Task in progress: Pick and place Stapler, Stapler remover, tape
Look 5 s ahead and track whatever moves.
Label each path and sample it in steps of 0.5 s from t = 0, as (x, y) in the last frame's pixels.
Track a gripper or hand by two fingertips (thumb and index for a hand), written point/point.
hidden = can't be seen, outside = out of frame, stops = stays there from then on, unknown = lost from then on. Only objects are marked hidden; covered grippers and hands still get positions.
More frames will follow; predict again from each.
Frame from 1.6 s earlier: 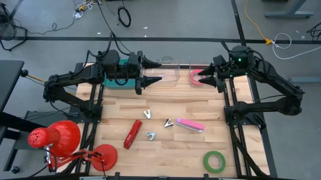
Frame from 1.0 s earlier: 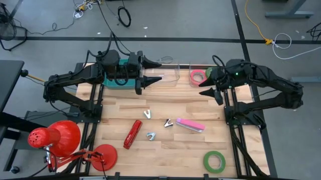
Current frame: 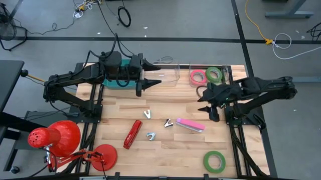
pink stapler: (190, 125) (190, 125) (190, 125) (190, 125) (190, 125) (191, 125) (191, 125) (188, 123) (182, 116) (172, 102) (169, 82)
robot's left gripper: (161, 69)/(161, 81) (158, 77)/(158, 89) (156, 80)/(156, 92) (156, 80)/(155, 92) (156, 80)/(155, 92) (156, 80)/(155, 92) (156, 80)/(155, 92) (154, 81)/(153, 93) (147, 83)/(146, 91) (140, 87)/(139, 89) (132, 88)/(132, 89)
robot's right gripper: (198, 110)/(198, 102) (194, 119)/(194, 111) (193, 123)/(193, 116) (190, 128)/(191, 119) (192, 129)/(193, 120) (194, 130)/(196, 122) (194, 128)/(195, 125) (194, 128)/(195, 125) (184, 121)/(186, 117) (176, 107)/(178, 103) (173, 89)/(174, 85)

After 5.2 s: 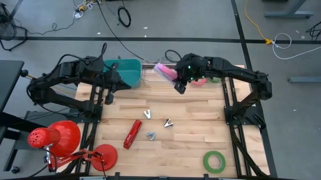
pink stapler: (168, 75) (172, 61) (169, 60) (167, 58) (165, 57) (164, 62) (164, 67) (164, 70) stops
human hand: outside outside outside (191, 179)/(193, 173) (189, 177)/(191, 170) (186, 174)/(187, 166) (184, 173)/(185, 164) (184, 171)/(185, 163) (184, 170)/(185, 161) (184, 173)/(185, 163) (184, 177)/(185, 168)
robot's right gripper: (173, 81)/(175, 77) (176, 68)/(178, 64) (172, 61)/(174, 58) (170, 63)/(171, 59) (169, 60)/(170, 56) (168, 67)/(168, 63) (167, 72)/(168, 68) (167, 72)/(167, 69) (167, 72)/(169, 66) (166, 67)/(168, 60) (167, 68)/(168, 61)

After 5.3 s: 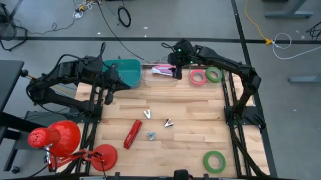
robot's left gripper: (130, 88)/(130, 88) (130, 88)/(130, 88) (130, 88)/(130, 88) (130, 89)/(130, 89) (130, 90)/(130, 90) (130, 91)/(130, 91) (130, 91)/(130, 91) (130, 91)/(130, 91) (130, 91)/(130, 91) (129, 95)/(129, 95) (128, 96)/(128, 96)
robot's right gripper: (169, 70)/(170, 62) (171, 67)/(171, 65) (170, 75)/(170, 75) (174, 86)/(174, 86) (182, 100)/(182, 100) (185, 112)/(185, 112) (194, 123)/(194, 123) (208, 138)/(208, 138) (211, 155)/(211, 155) (210, 166)/(209, 166) (221, 169)/(219, 166)

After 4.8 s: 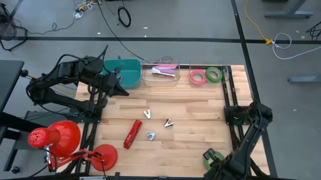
large green tape roll: (214, 162) (214, 162) (214, 162) (214, 162) (214, 162) (214, 162) (214, 162) (215, 163) (216, 165) (206, 166) (197, 162)
robot's right gripper: (217, 170)/(216, 169) (221, 164)/(217, 160) (219, 161)/(215, 153) (214, 160)/(210, 150) (213, 158)/(209, 149) (214, 157)/(210, 148) (214, 158)/(210, 151) (213, 156)/(212, 153) (213, 158)/(212, 155) (204, 159)/(202, 156) (196, 155)/(195, 151)

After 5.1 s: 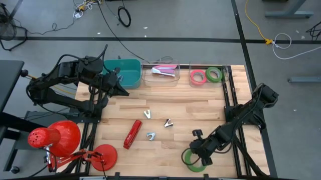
large green tape roll: (196, 161) (186, 142) (188, 122) (192, 108) (193, 96) (195, 84) (202, 73) (210, 62) (213, 61) (210, 64) (206, 67)
robot's left gripper: (129, 95)/(129, 95) (129, 95)/(129, 95) (129, 95)/(129, 95) (130, 92)/(130, 92) (134, 79)/(134, 79) stops
robot's right gripper: (194, 153)/(193, 150) (185, 135)/(185, 131) (188, 115)/(188, 112) (194, 101)/(194, 97) (197, 88)/(198, 85) (199, 78)/(200, 76) (205, 68)/(207, 66) (216, 57)/(219, 56) (220, 57)/(223, 56) (215, 62)/(218, 61) (211, 65)/(213, 64)

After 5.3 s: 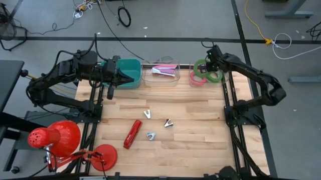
robot's right gripper: (208, 67)/(211, 67) (206, 70)/(208, 70) (205, 70)/(209, 69) (203, 68)/(210, 66) (197, 67)/(202, 64) (191, 74)/(195, 70) (185, 85)/(187, 80) (181, 95)/(181, 89) (180, 106)/(179, 99) (180, 114)/(180, 106) (181, 117)/(180, 109)

